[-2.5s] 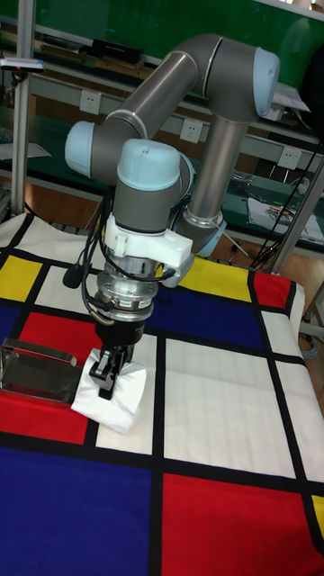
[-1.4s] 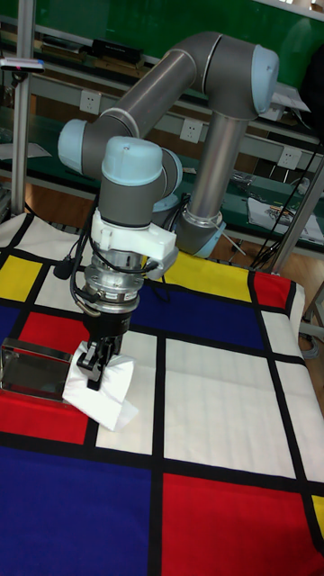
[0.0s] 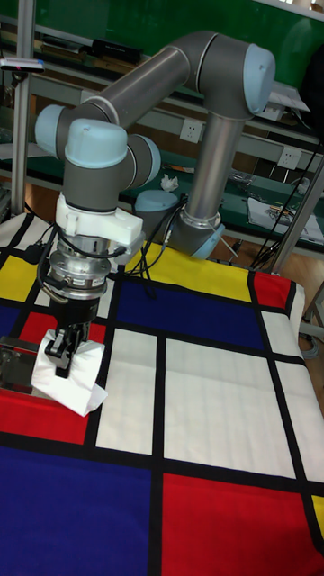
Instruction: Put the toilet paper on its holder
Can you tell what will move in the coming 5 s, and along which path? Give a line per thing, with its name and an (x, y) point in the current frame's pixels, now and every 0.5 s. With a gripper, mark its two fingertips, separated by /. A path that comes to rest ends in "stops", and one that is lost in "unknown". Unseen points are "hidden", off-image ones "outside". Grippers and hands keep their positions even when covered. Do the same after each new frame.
white toilet paper roll: (68, 370) (70, 371) (71, 371) (70, 371) (58, 367) (46, 363) (40, 361) (36, 360) (33, 359) stops
black two-finger gripper: (62, 375)/(69, 363) (63, 376)/(71, 363) (64, 376)/(72, 364) (63, 376)/(71, 364) (51, 371)/(59, 359) (38, 366)/(47, 355) (32, 365)/(42, 353) (28, 364)/(37, 352) (23, 365)/(35, 349) (16, 370)/(35, 343) (12, 374)/(35, 339)

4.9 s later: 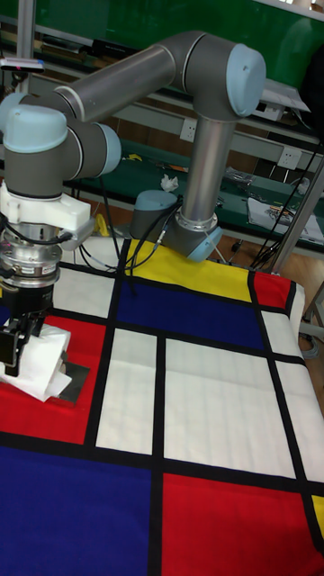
black two-finger gripper: (11, 374)/(35, 339) (14, 374)/(37, 338) (16, 374)/(39, 338) (15, 373)/(38, 339) (14, 372)/(37, 340) (13, 369)/(36, 340) (13, 363)/(34, 337) (13, 356)/(30, 338) (13, 349)/(26, 339) (13, 348)/(22, 341) (14, 347)/(19, 343)

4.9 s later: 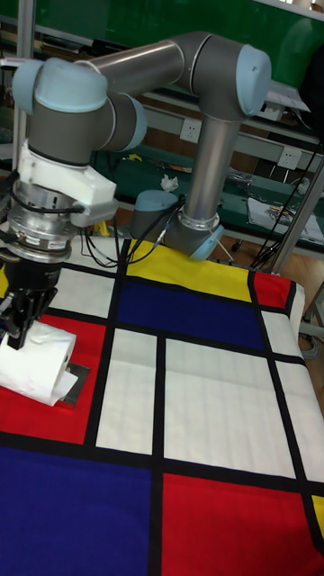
black two-finger gripper: (14, 347)/(19, 343) (25, 349)/(30, 345) (39, 351)/(44, 347) (54, 353)/(58, 349) (75, 358)/(80, 354) (97, 363)/(101, 359) (118, 368)/(122, 364) (136, 373)/(139, 369) (154, 378)/(157, 374) (161, 372)/(164, 367) (168, 365)/(171, 361)

